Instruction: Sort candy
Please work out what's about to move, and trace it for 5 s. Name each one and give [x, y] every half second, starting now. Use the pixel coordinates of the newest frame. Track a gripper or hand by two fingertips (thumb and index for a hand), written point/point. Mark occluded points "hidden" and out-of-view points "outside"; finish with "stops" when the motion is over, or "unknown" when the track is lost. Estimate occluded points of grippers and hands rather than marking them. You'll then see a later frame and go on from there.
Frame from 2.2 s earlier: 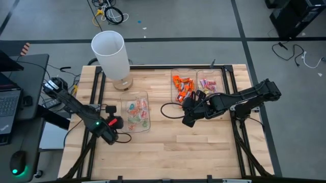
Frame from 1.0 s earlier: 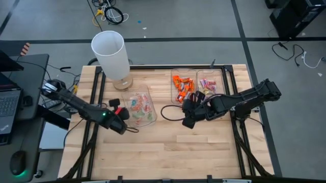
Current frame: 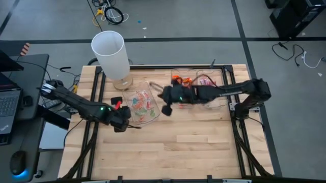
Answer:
clear tray of multicolored candies: [141, 104] [141, 104] [141, 104] [141, 104] [143, 102] [147, 97] [152, 93] stops
robot's left gripper: [126, 112]/[126, 112] [125, 103]/[125, 103] [122, 96]/[122, 96] [121, 96]/[121, 96] [121, 97]/[121, 97] [121, 97]/[121, 97] [121, 97]/[121, 97] [122, 99]/[122, 99] [130, 106]/[130, 106] [134, 99]/[134, 99] [137, 93]/[137, 93]
robot's right gripper: [159, 97]/[159, 97] [151, 82]/[151, 82] [141, 85]/[141, 85] [144, 84]/[144, 84] [148, 86]/[148, 86] [154, 84]/[154, 84] [161, 80]/[161, 80] [161, 79]/[161, 79] [162, 79]/[162, 79] [177, 86]/[177, 86] [180, 90]/[180, 90]

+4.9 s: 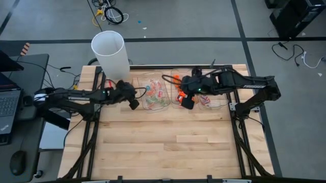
robot's left gripper: [137, 93]/[137, 93] [141, 90]/[141, 90] [141, 85]/[141, 85] [144, 93]/[144, 93] [137, 99]/[137, 99] [147, 116]/[147, 116] [147, 109]/[147, 109] [145, 103]/[145, 103] [143, 111]/[143, 111] [141, 119]/[141, 119] [141, 118]/[141, 118]
robot's right gripper: [179, 88]/[179, 88] [182, 92]/[182, 92] [180, 92]/[180, 92] [180, 93]/[180, 93] [180, 95]/[180, 95] [180, 96]/[180, 96] [179, 96]/[179, 96] [179, 96]/[179, 96] [178, 98]/[178, 98] [178, 101]/[178, 101] [177, 105]/[177, 105]

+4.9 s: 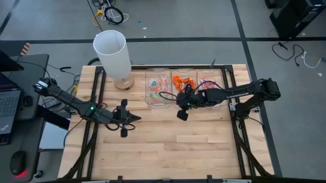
robot's left gripper: [141, 118]/[141, 118] [141, 118]/[141, 118] [141, 118]/[141, 118] [141, 121]/[141, 121] [141, 121]/[141, 121] [141, 120]/[141, 120] [141, 120]/[141, 120] [141, 120]/[141, 120] [141, 108]/[141, 108] [120, 103]/[120, 103] [107, 105]/[107, 105]
robot's right gripper: [177, 104]/[177, 104] [176, 105]/[176, 105] [176, 104]/[176, 104] [189, 100]/[189, 100] [204, 106]/[204, 106] [208, 109]/[208, 109] [207, 107]/[207, 107] [202, 107]/[202, 107] [186, 103]/[186, 103] [205, 98]/[205, 98] [221, 97]/[221, 97]

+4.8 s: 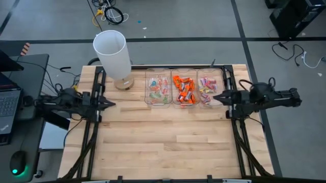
robot's left gripper: [116, 104]/[116, 104] [106, 107]/[106, 107] [118, 118]/[118, 118] [126, 118]/[126, 118] [128, 114]/[128, 114] stops
robot's right gripper: [212, 98]/[212, 98] [225, 98]/[225, 98] [219, 102]/[219, 102] [210, 111]/[210, 111] [205, 112]/[205, 112] stops

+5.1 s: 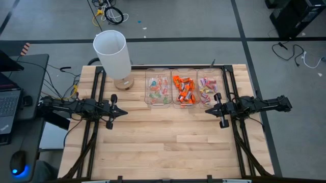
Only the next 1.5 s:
human hand: outside [2, 176]/[5, 166] [5, 168]/[12, 155] [6, 168]/[12, 155]

